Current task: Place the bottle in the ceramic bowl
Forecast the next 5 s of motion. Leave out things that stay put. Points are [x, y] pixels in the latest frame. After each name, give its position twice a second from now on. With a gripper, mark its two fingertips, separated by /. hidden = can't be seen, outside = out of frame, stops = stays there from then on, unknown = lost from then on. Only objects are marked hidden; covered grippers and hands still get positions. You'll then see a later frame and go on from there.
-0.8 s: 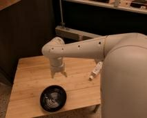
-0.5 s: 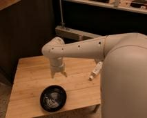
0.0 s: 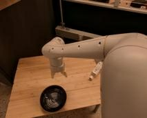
robot's right gripper: [52, 77]/[66, 75] [52, 77]/[66, 75] [52, 77]/[66, 75] [54, 76]/[68, 75] [70, 75]/[84, 77] [88, 71]/[100, 76] [96, 65]/[108, 72] [96, 64]/[107, 71] [95, 64]/[105, 72] [92, 63]/[102, 69] [91, 65]/[101, 71]

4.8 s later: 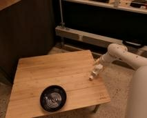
small clear bottle with white cap and label: [96, 71] [96, 71] [96, 71] [94, 70] [87, 68] [73, 65] [60, 68] [50, 73] [47, 74] [47, 79] [47, 87]
robot's right gripper: [92, 64]/[102, 70] [91, 66]/[100, 72] [89, 67]/[99, 73] [90, 70]/[94, 72] [87, 69]/[89, 70] [74, 66]/[75, 67] [58, 70]/[60, 70] [49, 76]/[51, 75] [49, 76]/[51, 75] [48, 81]/[49, 80] [49, 90]/[51, 89]

